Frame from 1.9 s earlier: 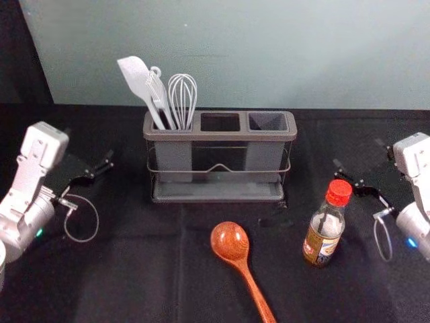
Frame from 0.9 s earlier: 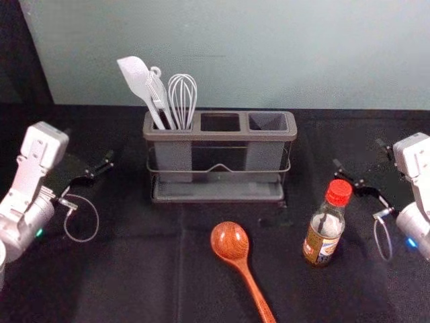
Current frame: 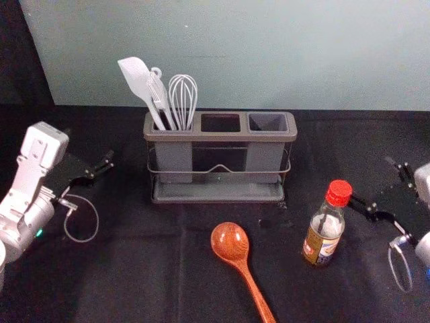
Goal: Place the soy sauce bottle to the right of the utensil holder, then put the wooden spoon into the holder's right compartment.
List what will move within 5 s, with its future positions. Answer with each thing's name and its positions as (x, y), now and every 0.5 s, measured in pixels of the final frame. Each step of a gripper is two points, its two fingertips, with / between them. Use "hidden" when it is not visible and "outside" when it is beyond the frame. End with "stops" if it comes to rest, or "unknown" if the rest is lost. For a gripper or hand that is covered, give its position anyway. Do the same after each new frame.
soy sauce bottle with red cap: (326, 227) (326, 227) (326, 227) (326, 227) (326, 227) (326, 226) (327, 225) (333, 219) (337, 208) (337, 191) (324, 168)
robot's right gripper: (344, 184)/(384, 161) (359, 206)/(403, 178) (351, 216)/(390, 186) (319, 211)/(355, 182) (308, 198)/(346, 173) (309, 195)/(343, 172) (316, 190)/(334, 178) (323, 184)/(338, 173) (330, 174)/(346, 164) (331, 156)/(347, 146) (319, 132)/(334, 125)

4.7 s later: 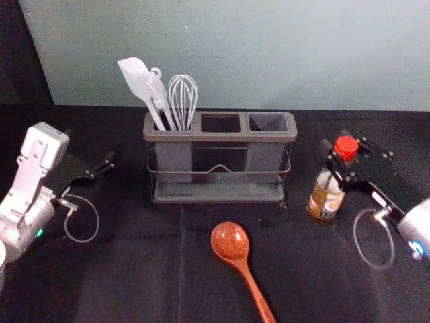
soy sauce bottle with red cap: (332, 182) (318, 161) (309, 156) (304, 154) stops
robot's right gripper: (325, 147)/(340, 138) (314, 123)/(329, 118) (307, 119)/(321, 114) (307, 107)/(334, 98) (315, 101)/(357, 85) (262, 152)/(300, 124) (220, 220)/(251, 188) (217, 227)/(247, 194) (215, 231)/(246, 199) (212, 259)/(246, 231) (220, 260)/(255, 233)

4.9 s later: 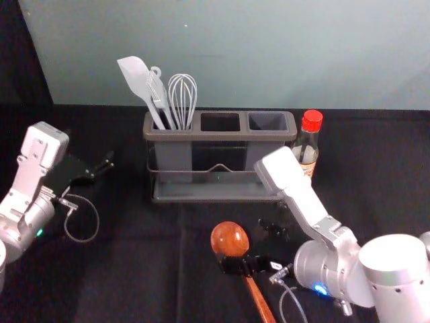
wooden spoon: (243, 268) (243, 268) (243, 268) (243, 268) (243, 268) (242, 269) (250, 251) (262, 222) (282, 188) (299, 170) (301, 158)
robot's right gripper: (220, 261)/(255, 234) (215, 256)/(249, 229) (209, 252)/(244, 226) (208, 254)/(242, 228) (208, 257)/(241, 231) (211, 258)/(241, 235) (217, 234)/(247, 212) (227, 204)/(259, 178) (253, 163)/(292, 134) (276, 150)/(320, 122) (276, 133)/(318, 107)

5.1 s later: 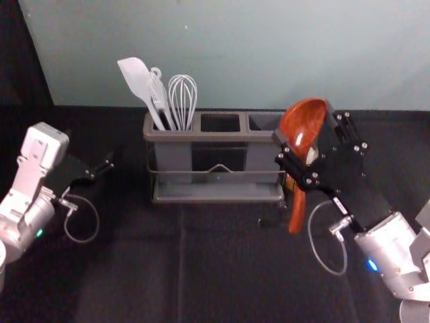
wooden spoon: (300, 156) (300, 157) (301, 120) (291, 80) (282, 47) (275, 48) (269, 77) (268, 102) (264, 117) (258, 117) (257, 118)
robot's right gripper: (276, 133)/(318, 107) (276, 134)/(319, 108) (278, 97)/(320, 71) (261, 50)/(300, 23) (256, 22)/outside (251, 25)/outside (244, 58)/(279, 34) (246, 88)/(280, 65) (248, 100)/(284, 77) (252, 74)/(295, 47) (262, 56)/(310, 27)

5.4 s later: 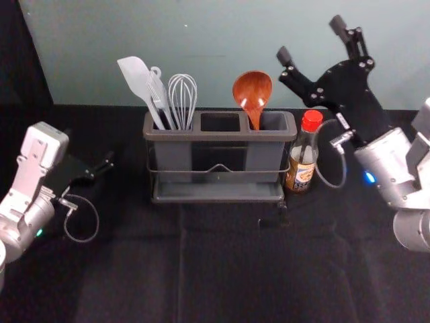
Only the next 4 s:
robot's right gripper: (282, 53)/(334, 23) (350, 49)/(408, 28) (363, 97)/(414, 82) (356, 143)/(401, 131) (354, 138)/(399, 126) stops

